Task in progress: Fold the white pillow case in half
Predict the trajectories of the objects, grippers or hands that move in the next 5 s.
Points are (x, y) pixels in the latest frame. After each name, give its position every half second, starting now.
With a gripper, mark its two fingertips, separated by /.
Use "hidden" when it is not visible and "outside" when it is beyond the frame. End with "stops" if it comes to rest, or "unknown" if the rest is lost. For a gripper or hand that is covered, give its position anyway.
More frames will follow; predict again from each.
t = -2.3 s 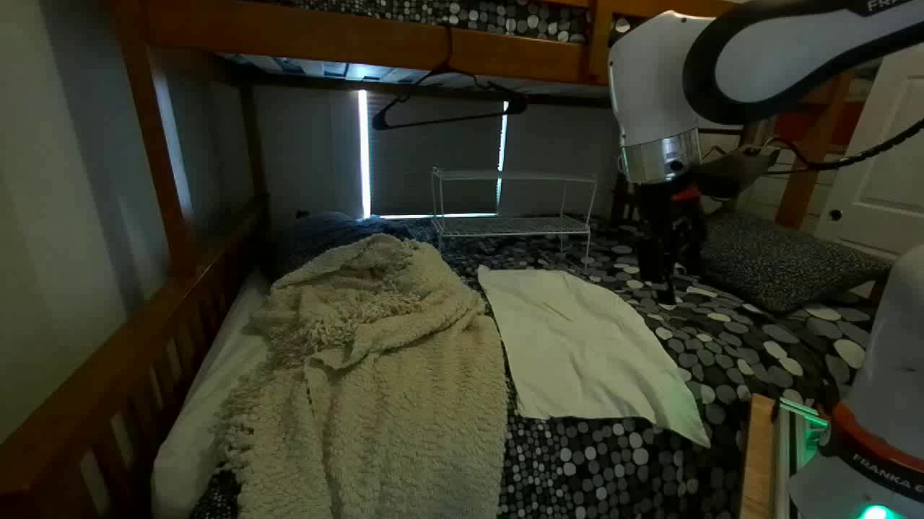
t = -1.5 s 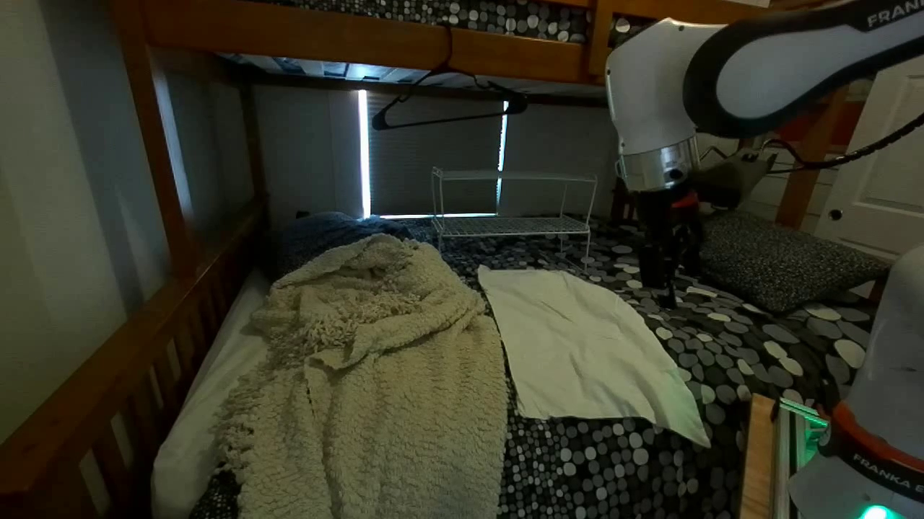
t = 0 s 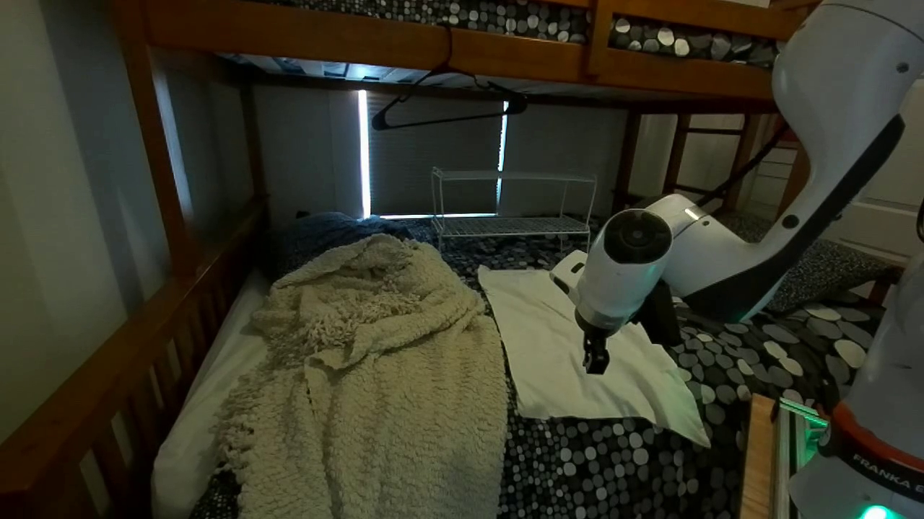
white pillow case: (583, 349) (583, 349) (583, 349) (583, 349) (583, 349) (583, 348) (583, 346) (583, 344) (585, 341) (586, 338) (586, 328)
gripper: (582, 318)/(586, 362) (583, 331)/(590, 375) (576, 356)/(584, 401) (566, 373)/(571, 417) (559, 381)/(562, 423) (555, 389)/(556, 409) (556, 374)/(557, 389) (551, 370)/(551, 371) (559, 362)/(559, 363) (556, 346)/(557, 346) (561, 306)/(561, 307)

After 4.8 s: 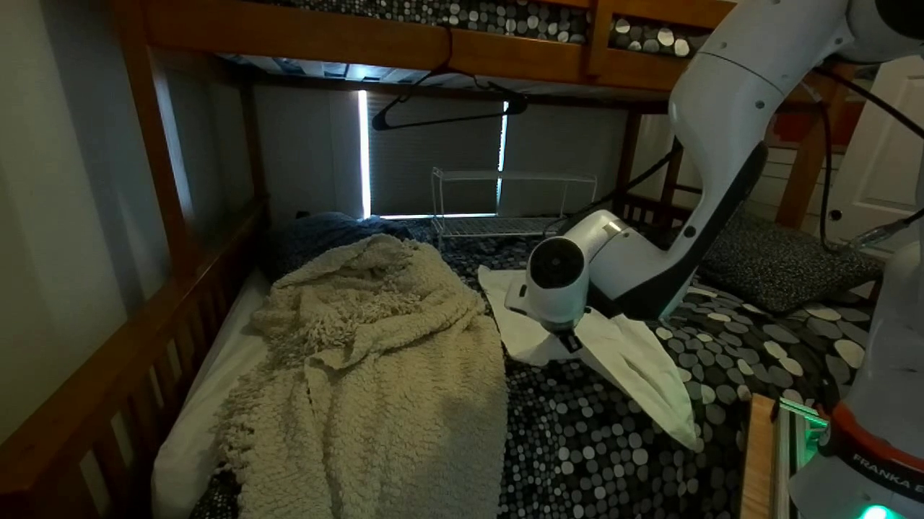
white pillow case: (588, 336) (584, 318) (577, 307) (571, 299) (565, 290) (564, 290) (561, 292) (558, 296) stops
gripper: (557, 331)/(557, 332) (559, 265)/(559, 265) (557, 238)/(557, 238) (555, 219)/(555, 220) (554, 204)/(554, 204) (550, 211)/(551, 212) (544, 213)/(545, 213) (530, 236)/(530, 236) (515, 257)/(515, 257) (510, 256)/(510, 257) (510, 251)/(509, 264)

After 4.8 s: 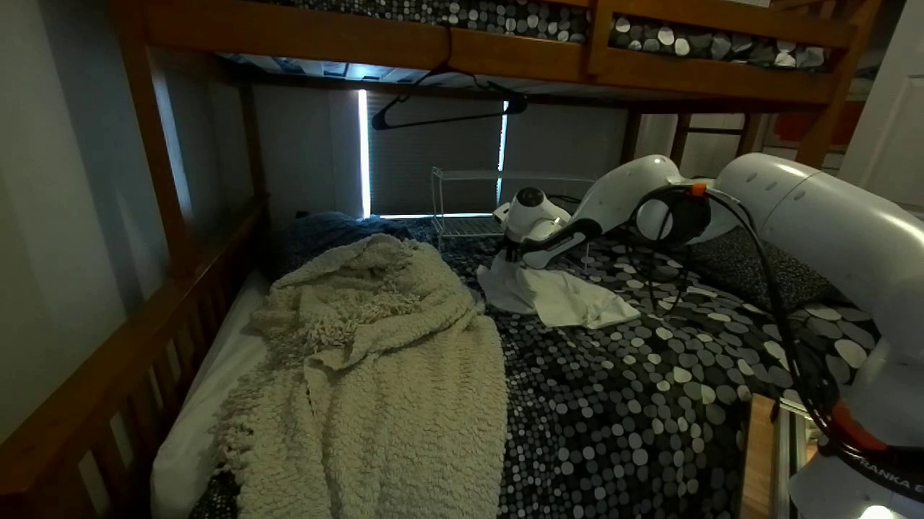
gripper: (509, 251)/(509, 259) (512, 252)/(512, 271) (528, 249)/(525, 265) (529, 252)/(525, 266) (526, 251)/(521, 266) (531, 257)/(517, 274) (553, 271)/(536, 291) (562, 298)/(545, 320) (565, 297)/(547, 319) (563, 303)/(545, 324) (559, 313)/(545, 329)

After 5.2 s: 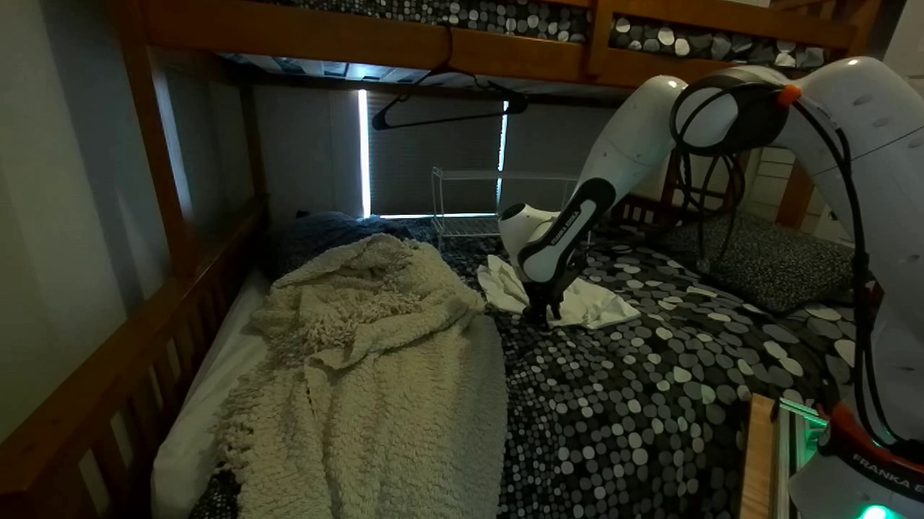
gripper: (557, 317)/(547, 329) (552, 321)/(552, 322) (554, 292)/(554, 292) (563, 246)/(563, 246) (572, 239)/(572, 239) (575, 227)/(574, 228) (594, 215)/(594, 216) (598, 223)/(597, 223) (591, 228)/(578, 238) (577, 229)/(559, 249) (568, 234)/(552, 256)

